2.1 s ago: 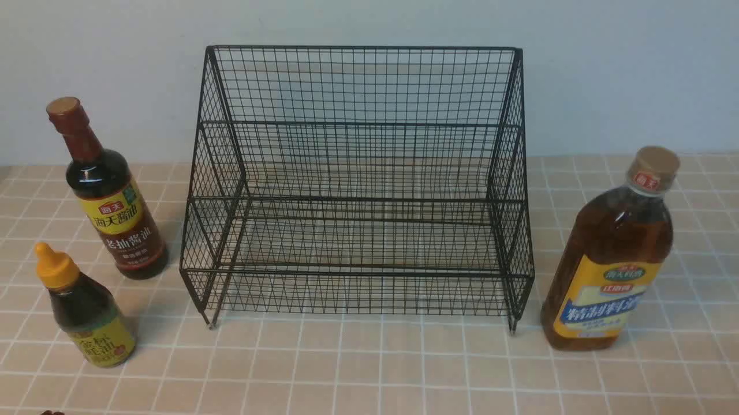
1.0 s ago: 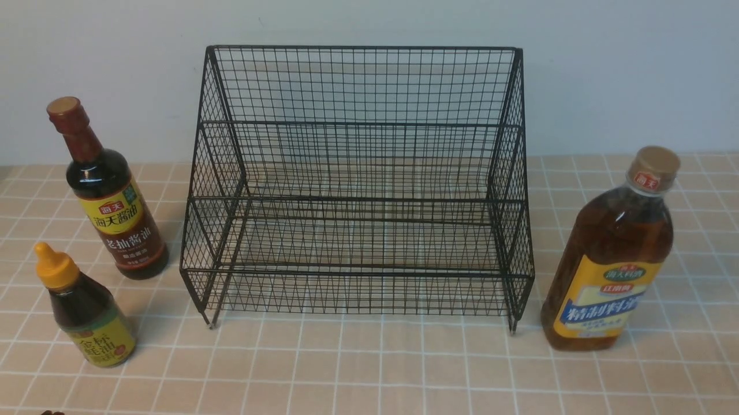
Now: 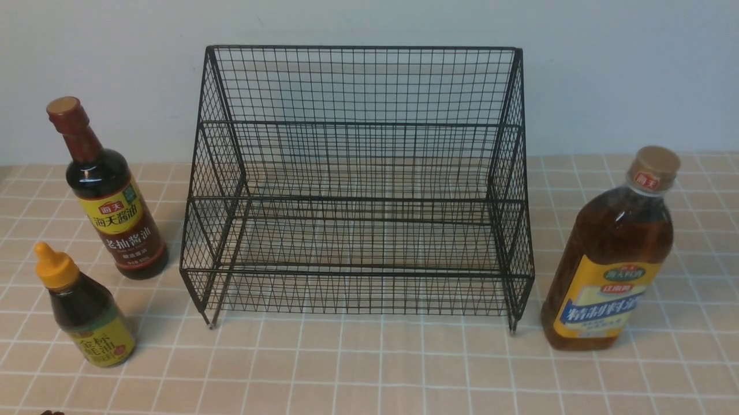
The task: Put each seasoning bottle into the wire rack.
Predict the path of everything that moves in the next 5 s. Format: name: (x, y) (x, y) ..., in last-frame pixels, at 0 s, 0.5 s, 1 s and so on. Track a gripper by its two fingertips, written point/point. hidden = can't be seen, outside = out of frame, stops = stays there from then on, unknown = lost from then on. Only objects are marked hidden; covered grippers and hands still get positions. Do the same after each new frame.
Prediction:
large amber cooking wine bottle: (610, 256) (610, 256) (610, 256) (611, 255) (613, 227) (616, 156) (618, 86) (524, 75) (501, 83) (493, 123) (488, 161)
right gripper: outside (706, 92)/(716, 69) (613, 160)/(663, 143) (610, 186)/(664, 166) (620, 188)/(670, 171) outside outside outside outside outside (483, 77)/(527, 70)

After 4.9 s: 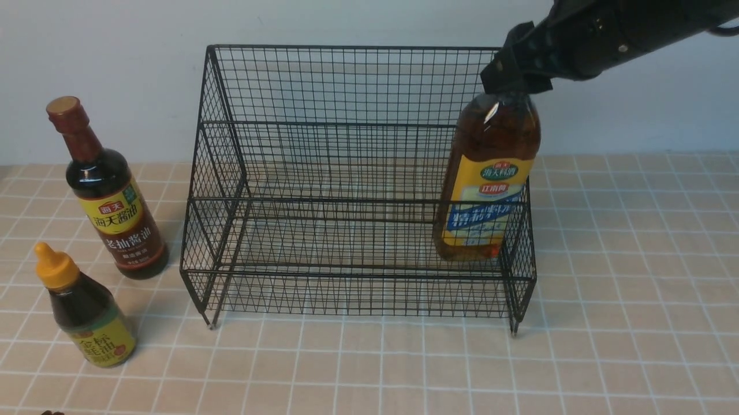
large amber cooking wine bottle: (490, 161) (480, 161) (475, 161) stops
left gripper: (47, 412)/(59, 413) (47, 412)/(59, 413) (47, 412)/(59, 413) (47, 412)/(59, 413) (47, 412)/(59, 413) (47, 412)/(59, 413) (47, 412)/(59, 413) (47, 412)/(59, 413) (36, 376)/(52, 379) (15, 345)/(32, 359) (84, 279)/(103, 344)
right gripper: (485, 84)/(525, 75) (477, 50)/(531, 51) outside outside outside outside outside outside outside outside outside

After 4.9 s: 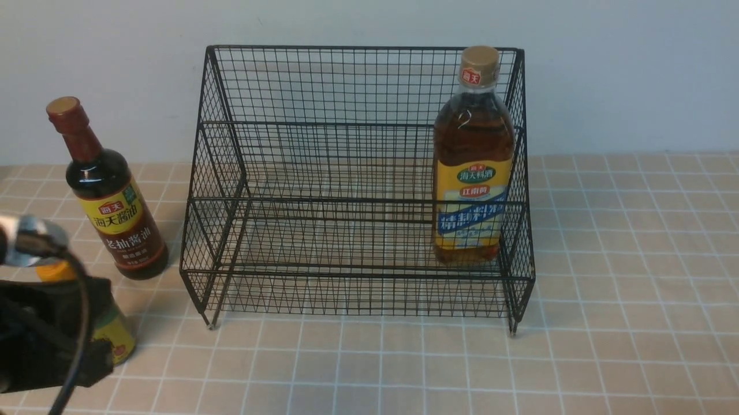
small yellow-capped oyster sauce bottle: (87, 310) (87, 310) (87, 310) (87, 310) (85, 311) (88, 260) (150, 209) (215, 213) (234, 229) (237, 235) (239, 241)
left gripper: (92, 284)/(109, 361) (49, 262)/(82, 279) (26, 247)/(71, 239) (20, 262)/(91, 267) (37, 275)/(87, 277) (37, 221)/(85, 226) (99, 153)/(148, 160) (175, 154)/(222, 159) (157, 147)/(195, 151) (90, 103)/(116, 108) (22, 59)/(37, 65)

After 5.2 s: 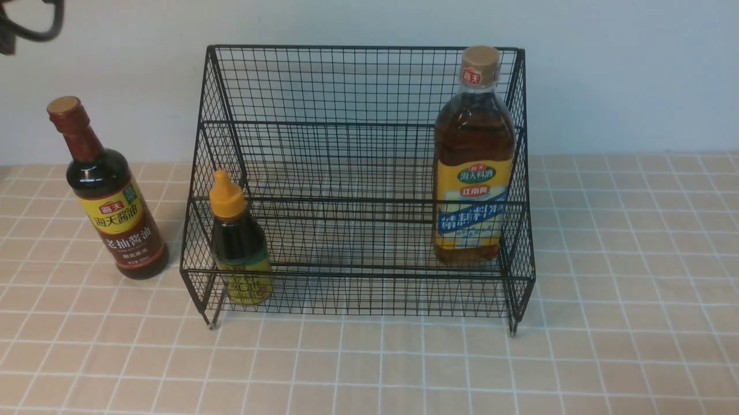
dark soy sauce bottle: (110, 196) (110, 196) (110, 196) (113, 195) (113, 181) (83, 110) (88, 52) (151, 62) (210, 78) (233, 130) (249, 166)
left gripper: (0, 44)/(10, 51) (18, 86)/(50, 89) (37, 126)/(87, 126) (60, 143)/(110, 142) (71, 127)/(111, 125) (24, 51)/(69, 49) outside outside (155, 12)/(196, 8) (192, 62)/(230, 58) (209, 91)/(249, 90)

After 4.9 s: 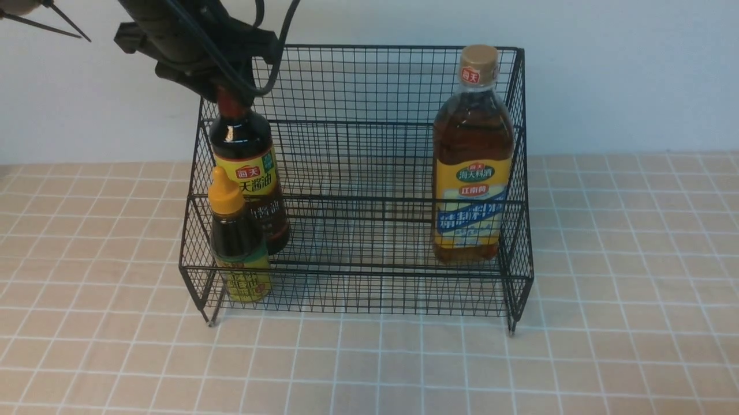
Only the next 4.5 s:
left gripper: (214, 100)/(251, 99) (182, 28)/(240, 29) outside outside outside outside (11, 402)/(26, 402) (15, 410)/(29, 410) stops

